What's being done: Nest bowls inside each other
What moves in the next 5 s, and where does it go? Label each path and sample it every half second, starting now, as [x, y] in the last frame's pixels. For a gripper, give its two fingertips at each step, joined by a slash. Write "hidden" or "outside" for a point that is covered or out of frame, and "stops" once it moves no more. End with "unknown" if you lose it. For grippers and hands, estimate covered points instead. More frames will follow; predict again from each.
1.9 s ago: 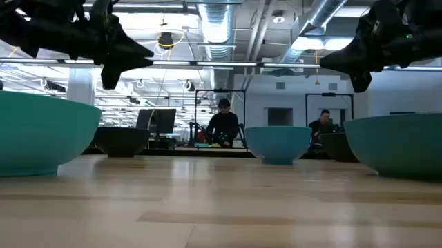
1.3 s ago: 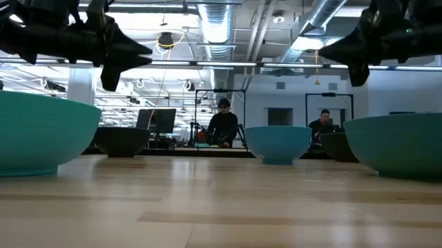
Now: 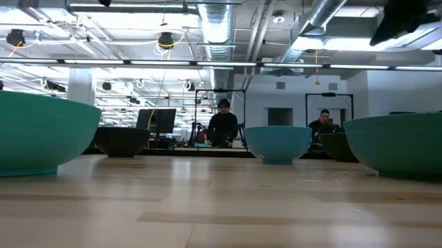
robot's left gripper: outside [175, 14]/[177, 10] [177, 9]/[179, 4] [178, 9]/[179, 4] [178, 10]/[179, 5] [178, 9]/[180, 4] [178, 9]/[180, 4] [178, 8]/[180, 3] [179, 6]/[180, 1] [180, 3]/outside outside
robot's right gripper: [371, 47]/[372, 48] [350, 53]/[350, 53] [363, 100]/[363, 100] [349, 126]/[349, 126] [340, 140]/[340, 139] [339, 153]/[339, 153] [332, 146]/[332, 146] [337, 113]/[338, 113] [344, 126]/[345, 126] [349, 135]/[349, 134] [351, 130]/[351, 130]

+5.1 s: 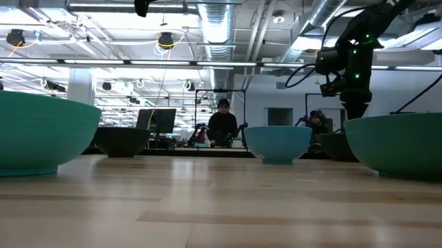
black bowl: [348, 147] [347, 146] [338, 143] [315, 133] [291, 124] [281, 126] [279, 128] stops
robot's left gripper: outside outside outside outside outside outside outside outside [144, 35]/[145, 31] [128, 88]/[130, 86] [122, 120]/[124, 119]
robot's right gripper: [352, 131]/[352, 131] [343, 146]/[343, 145] [333, 134]/[333, 134] [292, 79]/[292, 79] [270, 102]/[270, 103] [278, 128]/[278, 129] [279, 127]/[278, 127] [266, 101]/[266, 102] [229, 20]/[230, 24] outside outside

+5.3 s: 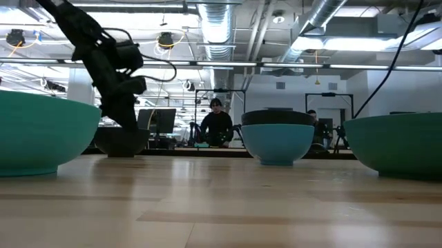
black bowl: [122, 141] [122, 141] [122, 141] [128, 141] [150, 124] [174, 100] [200, 66] [232, 58] [259, 71] [272, 87] [273, 104]
robot's left gripper: [133, 134]/[136, 132] [142, 115]/[144, 113] [132, 135]/[135, 134] [137, 137]/[137, 137] [136, 132]/[136, 132] [182, 83]/[182, 83] [208, 40]/[208, 40] [237, 44]/[237, 44] [266, 47]/[266, 47] [280, 56]/[280, 56] [280, 80]/[280, 80]
robot's right gripper: outside outside outside outside outside outside [272, 8]/[272, 13] [303, 11]/[303, 17] [318, 27]/[318, 32] [333, 31]/[333, 36] [334, 29]/[334, 34]

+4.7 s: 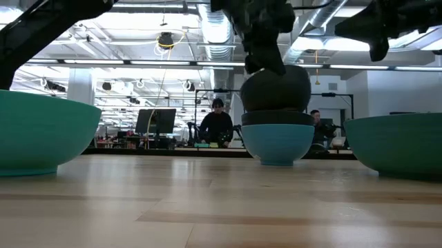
black bowl: [278, 128] [274, 129] [264, 129] [254, 129] stops
black bowl: [276, 92] [271, 112] [263, 113] [255, 114] stops
blue bowl: [278, 143] [274, 143] [264, 143] [253, 142] stops
robot's left gripper: [282, 71]/[282, 71] [276, 98]/[276, 98] [271, 109]/[271, 109] [248, 96]/[248, 96] [253, 84]/[253, 76] [262, 6]/outside outside [230, 15]/[230, 7] [250, 9]/[247, 4] outside outside
robot's right gripper: [334, 29]/[334, 34] [334, 28]/[334, 33] [334, 27]/[334, 32] [334, 27]/[334, 33] [334, 27]/[334, 33] [337, 19]/[336, 25] outside [352, 8]/[351, 13] [361, 45]/[361, 49] [374, 95]/[373, 95] [376, 115]/[374, 116]

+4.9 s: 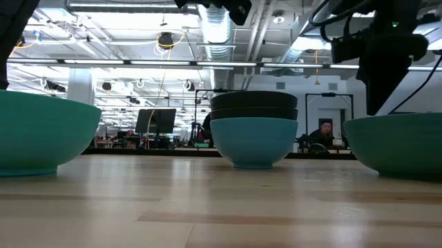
green bowl: [412, 145] [412, 145] [413, 142] [412, 141] [404, 145] [401, 145] [401, 145] [402, 141] [402, 141] [407, 145] [407, 145]
robot's left gripper: outside outside outside outside outside outside outside outside [256, 3]/outside stops
robot's right gripper: [371, 115]/[370, 115] [385, 118]/[381, 119] [374, 133]/[370, 133] [367, 139]/[365, 140] [357, 135]/[357, 135] [360, 119]/[358, 120] [353, 123]/[350, 123] [364, 131]/[361, 132] [362, 128]/[359, 129] [368, 128]/[364, 129] [367, 127]/[363, 129]

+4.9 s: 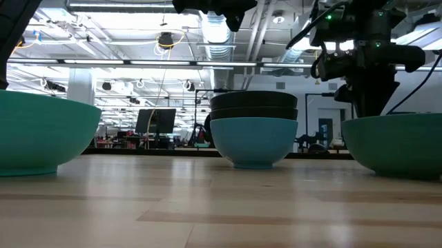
black bowl: [253, 129] [253, 129] [253, 129] [253, 129] [253, 129] [253, 129] [233, 129] [230, 129] [233, 129] [242, 128] [248, 127]
black bowl: [253, 115] [253, 115] [253, 115] [253, 115] [253, 115] [253, 115] [234, 116] [231, 116] [233, 116] [242, 116] [248, 114]
blue bowl: [253, 142] [253, 142] [253, 142] [253, 142] [253, 142] [253, 142] [233, 142] [230, 142] [233, 142] [241, 142] [247, 141]
green bowl: [407, 145] [408, 145] [413, 145] [414, 145] [414, 145] [390, 138] [328, 89] [276, 78] [239, 81] [241, 96] [248, 99]
robot's left gripper: [256, 3]/outside [257, 4]/outside [256, 4]/[255, 1] [258, 2]/outside [258, 2]/outside [258, 2]/outside outside outside outside stops
robot's right gripper: [368, 127]/[364, 129] [355, 124]/[351, 126] [370, 126]/[367, 129] [373, 125]/[366, 131] [375, 142]/[370, 146] [370, 147]/[370, 147] [323, 95]/[323, 95] [283, 66]/[283, 67] [247, 84]/[247, 84] [249, 97]/[249, 98] [255, 97]/[256, 98]

